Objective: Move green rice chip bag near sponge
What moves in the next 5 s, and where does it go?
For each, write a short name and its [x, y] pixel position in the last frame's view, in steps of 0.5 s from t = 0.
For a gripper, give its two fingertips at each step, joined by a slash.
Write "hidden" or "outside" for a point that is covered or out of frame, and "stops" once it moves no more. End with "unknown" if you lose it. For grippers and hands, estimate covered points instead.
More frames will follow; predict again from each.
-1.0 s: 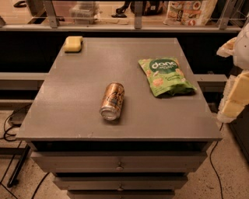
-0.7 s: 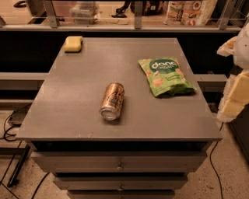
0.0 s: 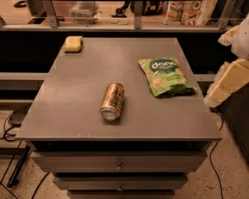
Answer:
green rice chip bag: [166, 77] [166, 77] [166, 77] [166, 77] [166, 77] [166, 77] [166, 77] [166, 77] [166, 77] [165, 74] [164, 69]
robot gripper with yellow fingers: [209, 104]/[209, 95] [197, 97]/[197, 89] [184, 91]/[184, 83] [166, 90]/[167, 83] [154, 91]/[156, 83] [149, 91]/[150, 84] [152, 90]/[153, 83] [155, 89]/[155, 82] [157, 89]/[156, 82] [160, 84]/[159, 80] [160, 77]/[159, 74]

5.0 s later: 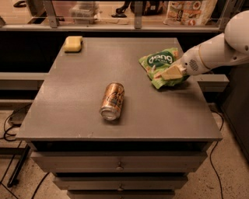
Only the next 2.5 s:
green rice chip bag: [164, 69] [148, 51] [129, 39] [111, 36] [103, 47] [98, 54]
robot gripper with yellow fingers: [160, 77]/[159, 74] [146, 58]/[145, 56] [128, 44]/[127, 42] [112, 39]/[111, 37] [103, 44]/[102, 42] [97, 47]/[96, 45]

